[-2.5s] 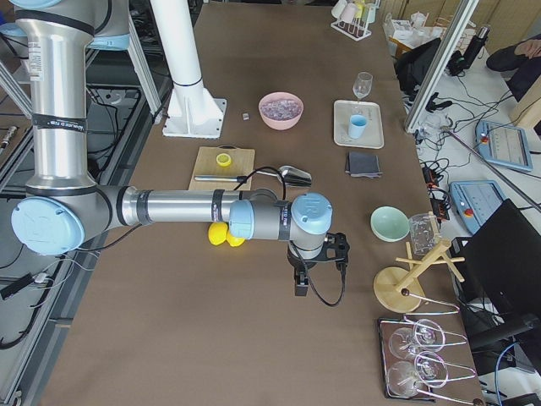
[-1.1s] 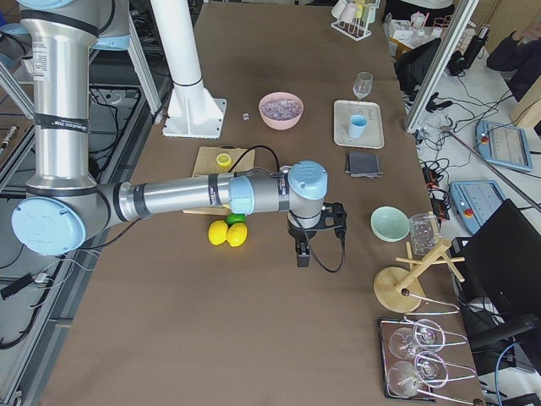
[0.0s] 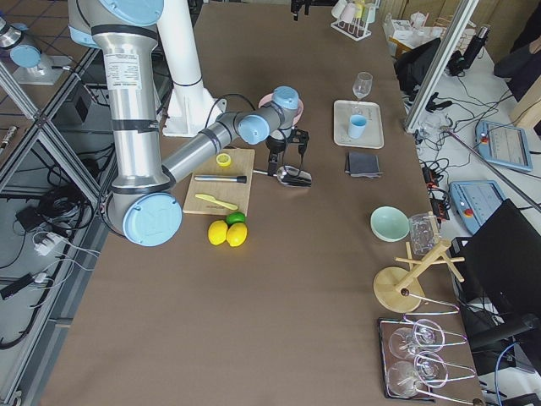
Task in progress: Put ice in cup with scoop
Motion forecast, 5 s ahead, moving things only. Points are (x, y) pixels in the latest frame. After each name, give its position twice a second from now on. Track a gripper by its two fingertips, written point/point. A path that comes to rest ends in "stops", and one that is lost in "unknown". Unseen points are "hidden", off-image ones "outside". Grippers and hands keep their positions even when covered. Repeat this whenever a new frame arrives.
metal scoop: (290, 176) (290, 176) (290, 176) (290, 176) (290, 176) (296, 172) (308, 163) (320, 155) (319, 152) (316, 150) (311, 147)
robot's left gripper: (306, 16)/(296, 21) (305, 32)/(292, 35) (304, 43)/(288, 46) (303, 53)/(287, 57) (302, 59)/(285, 62) (293, 71)/(276, 73) (287, 81)/(270, 81) (287, 84)/(270, 84) (288, 85)/(271, 86) stops
robot's right gripper: (274, 158)/(271, 175) (260, 160)/(258, 176) (259, 166)/(257, 181) (259, 167)/(256, 182) (257, 172)/(256, 178) (257, 171)/(257, 175) (270, 169)/(270, 173) (285, 166)/(287, 169) (285, 167)/(288, 170) (287, 165)/(291, 168) (283, 160)/(288, 162)

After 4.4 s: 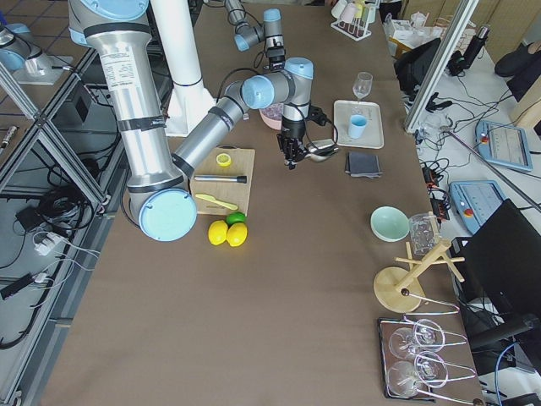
metal scoop: (318, 151) (313, 148) (305, 140) (294, 125) (284, 111) (279, 104) (275, 99) (273, 100) (273, 102) (274, 106) (276, 108)
robot's right gripper: (288, 166)/(291, 169) (284, 163)/(288, 166) (279, 143)/(284, 145) (270, 128)/(275, 129) (263, 119)/(268, 120) (260, 108)/(265, 109) (262, 97)/(267, 98) (262, 95)/(267, 95) (260, 97)/(265, 97) (261, 99)/(266, 100) (262, 102)/(267, 103)

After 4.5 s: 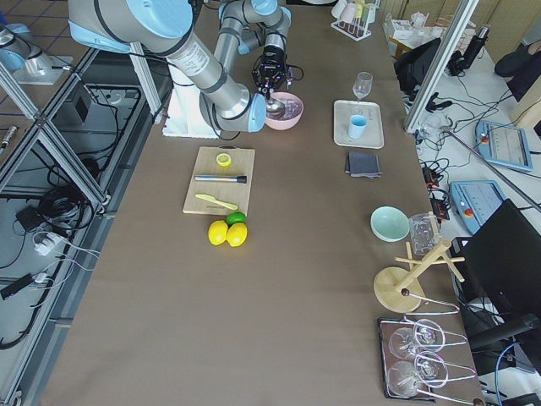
metal scoop: (274, 106) (276, 108) (278, 110) (280, 111) (280, 113) (279, 114) (279, 115) (278, 115) (281, 112) (283, 109) (286, 106)
robot's right gripper: (261, 99)/(266, 100) (262, 102)/(267, 103) (264, 111)/(269, 112) (264, 125)/(268, 125) (263, 129)/(268, 129) (263, 133)/(268, 133) (261, 135)/(266, 136) (260, 135)/(264, 136) (259, 133)/(264, 134) (269, 133)/(273, 133) (277, 132)/(281, 132)

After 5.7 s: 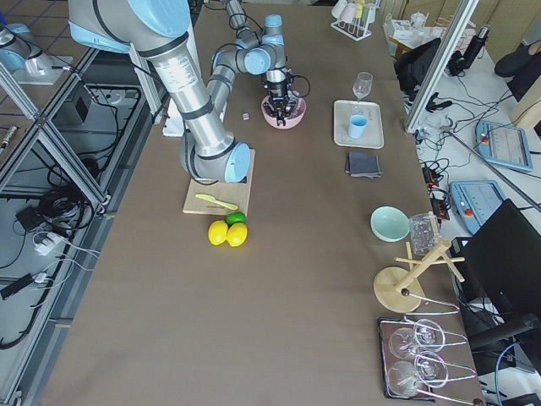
metal scoop: (289, 102) (292, 97) (297, 93) (309, 96) (321, 100) (333, 105) (345, 109) (350, 113) (344, 117) (341, 115) (338, 113)
clear ice cubes: (292, 97) (295, 91) (300, 87) (314, 91) (327, 95) (339, 100) (351, 105) (356, 110) (349, 115) (346, 114) (344, 114)
robot's right gripper: (279, 126)/(283, 126) (280, 121)/(284, 121) (282, 118)/(286, 119) (287, 118)/(291, 120) (297, 123)/(300, 125) (310, 128)/(312, 130) (322, 124)/(324, 126) (321, 120)/(323, 123) (311, 121)/(313, 124) (307, 117)/(309, 120) (307, 117)/(309, 119)

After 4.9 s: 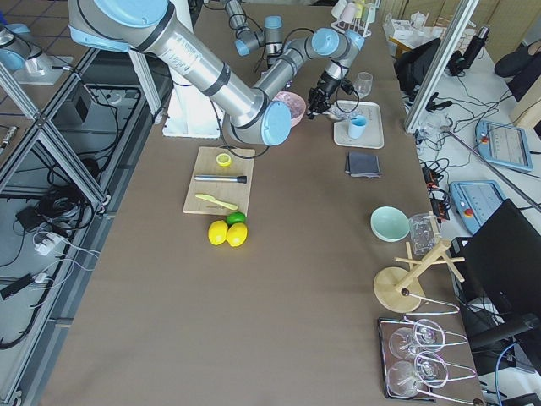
metal scoop: (338, 113) (337, 113) (338, 111) (340, 109) (338, 109) (336, 109) (335, 110) (333, 112) (330, 118) (323, 135) (316, 154)
clear ice cubes: (343, 113) (347, 117) (352, 119) (357, 121) stops
robot's left gripper: (285, 93)/(268, 95) (285, 94)/(267, 95) (284, 94)/(267, 95) (284, 94)/(267, 95) (284, 94)/(267, 95) (284, 94)/(267, 95) (284, 94)/(267, 95) (284, 94)/(267, 95) (284, 94)/(267, 95) (285, 93)/(268, 94) (288, 80)/(270, 83)
robot's right gripper: (307, 116)/(309, 119) (308, 116)/(311, 119) (312, 109)/(314, 111) (313, 109)/(315, 111) (311, 108)/(313, 111) (310, 101)/(312, 104) (306, 107)/(309, 110) (306, 108)/(308, 110) (302, 117)/(304, 120) (286, 147)/(287, 150) (279, 155)/(280, 159)

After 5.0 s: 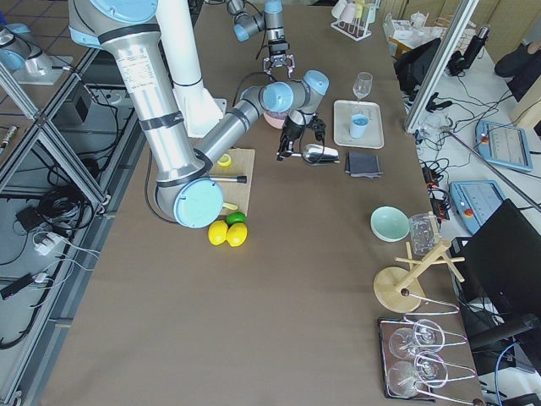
metal scoop: (315, 155) (303, 165) (293, 174) (292, 175) (292, 176) (292, 176) (292, 176) (292, 176) (292, 176) hidden hidden
robot's left gripper: (288, 79)/(271, 82) (293, 67)/(276, 70) (303, 48)/(288, 55) (308, 29)/(297, 37) (308, 15)/(302, 23) (307, 8)/(302, 16) (304, 5)/(300, 12) (302, 4)/(299, 11) stops
robot's right gripper: (279, 156)/(279, 159) (265, 166)/(265, 170) (258, 171)/(258, 174) (258, 172)/(257, 176) (259, 170)/(258, 179) (264, 161)/(262, 177) (280, 162)/(280, 180) (292, 179)/(296, 198) (294, 193)/(298, 214) (296, 208)/(299, 231) (296, 227)/(298, 252)

